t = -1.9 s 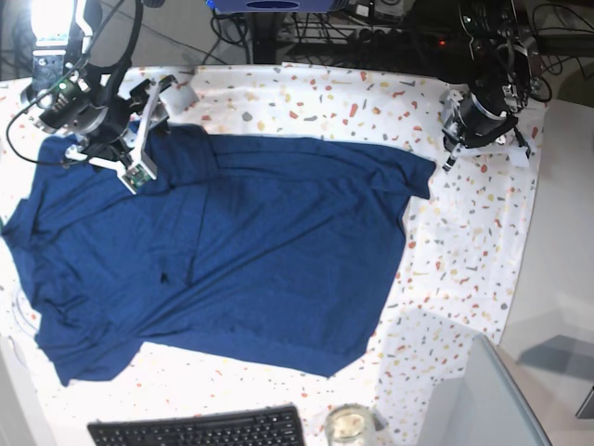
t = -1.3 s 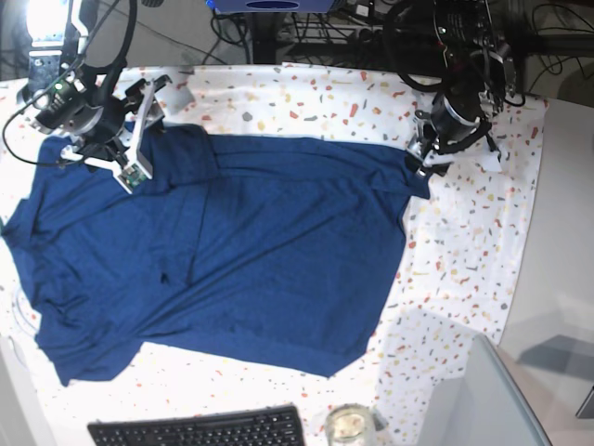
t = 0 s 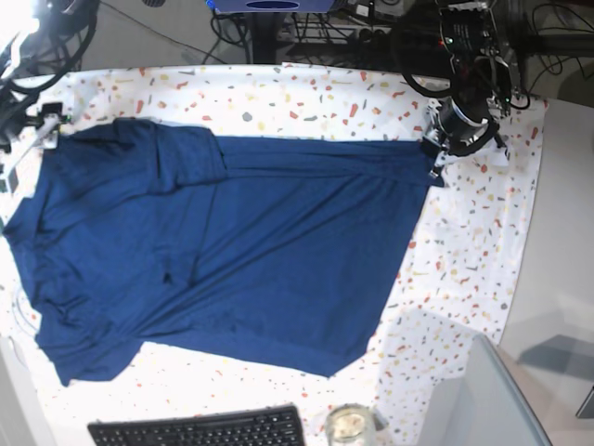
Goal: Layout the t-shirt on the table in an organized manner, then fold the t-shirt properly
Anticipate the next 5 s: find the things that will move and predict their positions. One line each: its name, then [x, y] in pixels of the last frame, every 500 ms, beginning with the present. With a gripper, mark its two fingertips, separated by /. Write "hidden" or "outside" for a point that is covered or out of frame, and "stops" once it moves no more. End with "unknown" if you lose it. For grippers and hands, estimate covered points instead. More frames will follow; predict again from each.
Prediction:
blue t-shirt: [214, 247] [214, 247] [214, 247] [214, 247] [215, 250] [217, 254] [217, 256] [217, 256] [216, 255] [211, 248] [210, 232]
robot's left gripper: [427, 156]/[427, 157] [425, 158]/[424, 159] [425, 158]/[424, 159] [425, 158]/[424, 159] [435, 168]/[434, 169] [433, 159]/[432, 161] [438, 161]/[437, 162] [438, 160]/[438, 161] [439, 160]/[438, 161] [440, 174]/[439, 175] [428, 139]/[427, 140]
robot's right gripper: [52, 148]/[17, 147] [128, 140]/[90, 153] [175, 140]/[139, 161] [154, 148]/[153, 149] [100, 245]/[100, 246] [132, 318]/[131, 318] [126, 301]/[87, 309] [89, 189]/[58, 171] [80, 181]/[78, 180] [33, 161]/[31, 160] [67, 121]/[50, 113]

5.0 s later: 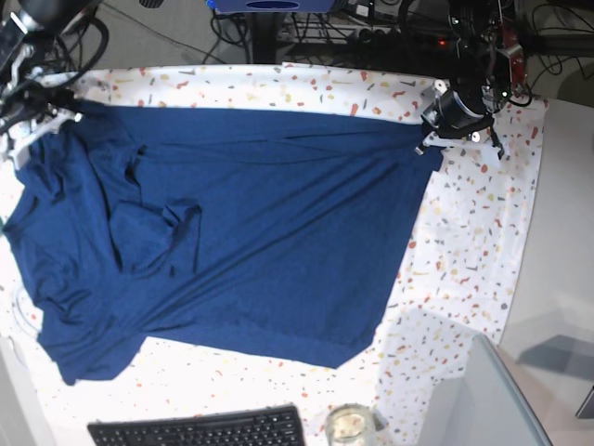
blue t-shirt: [210, 232] [210, 232] [210, 232] [210, 232] [203, 252] [192, 284] [185, 341] [182, 385] [191, 391] [203, 382] [208, 363]
robot's left gripper: [428, 139]/[427, 140] [427, 139]/[426, 140] [425, 138]/[424, 139] [424, 138]/[424, 139] [437, 191]/[436, 192] [390, 302]/[389, 303] outside outside outside outside outside
robot's right gripper: [67, 121]/[50, 113] [106, 154]/[75, 152] [58, 126]/[26, 107] [70, 131]/[44, 118] [17, 161]/[16, 161] outside outside outside outside outside outside

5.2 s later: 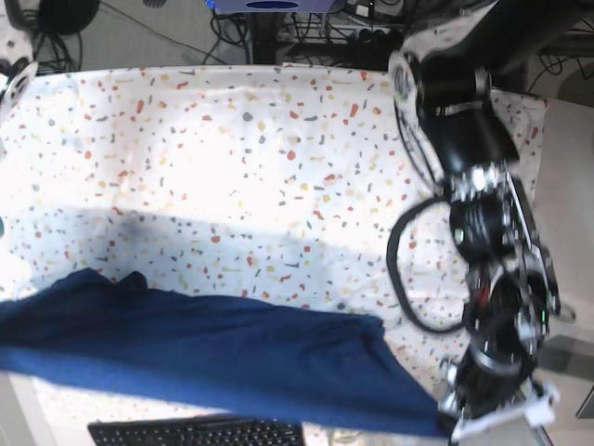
blue t-shirt: [209, 353] [210, 269] [214, 232] [215, 222] [216, 214] stops
robot's left gripper: [452, 438]/[451, 440] [448, 251]/[447, 252] [460, 162]/[459, 163] [447, 133]/[447, 134] [446, 134]/[445, 135] [453, 125]/[440, 143] [452, 126]/[441, 142] [447, 115]/[436, 130] [454, 133]/[443, 149] [456, 143]/[447, 160] [453, 155]/[445, 172]
robot's right gripper: outside [15, 203]/[13, 203] [50, 129]/[49, 129] [65, 105]/[64, 105] [52, 105]/[34, 97] [25, 118]/[6, 111] [65, 114]/[28, 106] [75, 108]/[39, 100] stops

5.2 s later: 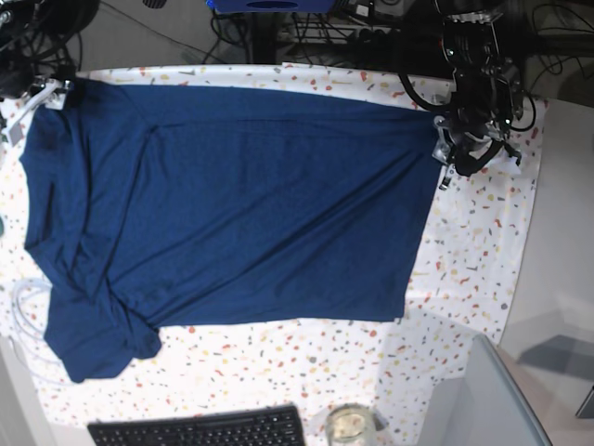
blue t-shirt: [216, 214] [216, 214] [216, 211] [212, 215] [209, 194] [215, 245] [220, 296] [221, 313] [217, 305] stops
robot's left gripper: [449, 149]/[441, 166] [444, 154]/[443, 155] [462, 149]/[462, 150] [467, 150]/[466, 150] [462, 120]/[462, 121] [479, 241]/[478, 242] [467, 373]/[467, 374] [424, 418]/[423, 418] [455, 389]/[419, 427] [426, 263]/[400, 287] [410, 258]/[384, 281]
robot's right gripper: [75, 106]/[39, 98] [73, 106]/[40, 99] [54, 105]/[52, 105] [16, 119]/[14, 119] [3, 74]/[2, 74] outside outside [39, 414]/[38, 414] [38, 393]/outside [35, 288]/outside [61, 270]/[29, 242]

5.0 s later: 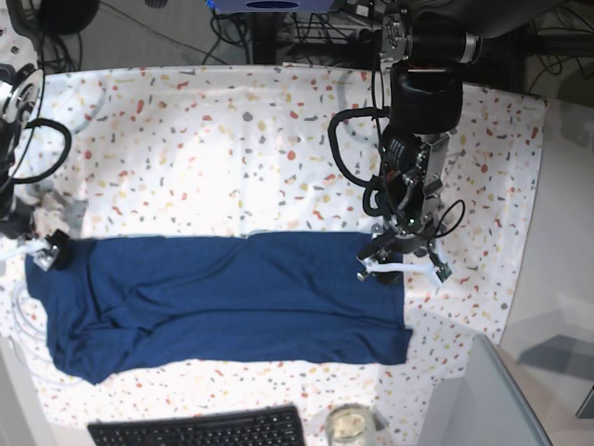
blue t-shirt: [215, 301] [218, 284] [226, 263] [231, 272] [228, 275] [228, 275] [228, 275] [228, 266] [228, 259] [230, 258] [233, 256]
robot's left gripper: [410, 258]/[384, 281] [407, 251]/[407, 252] [441, 236]/[441, 236] [428, 311]/[428, 312] [426, 313]/[426, 313] [481, 238]/[455, 265] [461, 166]/[429, 187] [419, 190]/[383, 207] [387, 203]/[357, 225] [374, 215]/[373, 215] [441, 289]/[441, 290]
robot's right gripper: [61, 270]/[29, 242] [53, 241]/[52, 241] [46, 213]/[45, 213] [23, 289]/[23, 289] [60, 293]/[32, 293] [116, 218]/[76, 229] [135, 239]/[100, 242] [122, 185]/[120, 185] [123, 176]/[120, 177] [139, 160]/[106, 168] [134, 164]/[104, 170]

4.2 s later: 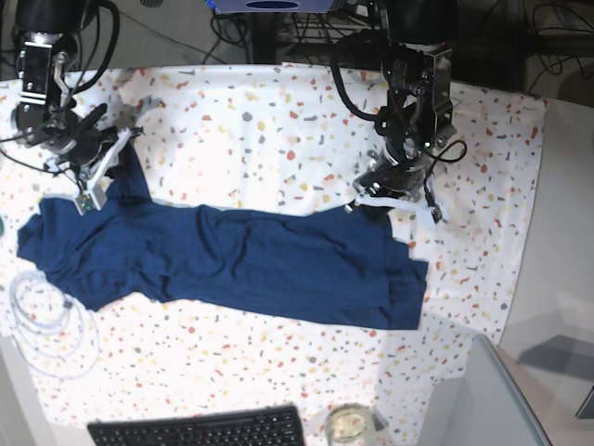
blue t-shirt: [228, 259] [231, 257] [234, 255] [236, 253] [240, 257] [241, 257] [242, 254] [242, 252] stops
robot's left gripper: [373, 208]/[364, 214] [383, 246]/[383, 247] [462, 298]/[462, 299] [468, 274]/[467, 274] [444, 320]/[443, 320] [423, 339]/[423, 339] [450, 336]/[450, 336] [455, 329]/[454, 329] [447, 303]/[447, 303] [416, 297]/[415, 298] [376, 324]/[375, 325]
robot's right gripper: [124, 175]/[119, 176] [140, 172]/[110, 178] [148, 165]/[113, 174] [241, 134]/[193, 159] [250, 173]/[200, 206] [249, 210]/[200, 241] [202, 215]/[171, 231] [183, 189]/[182, 190] [173, 182]/[173, 182] [168, 207]/[168, 207] [168, 207]/[168, 207]

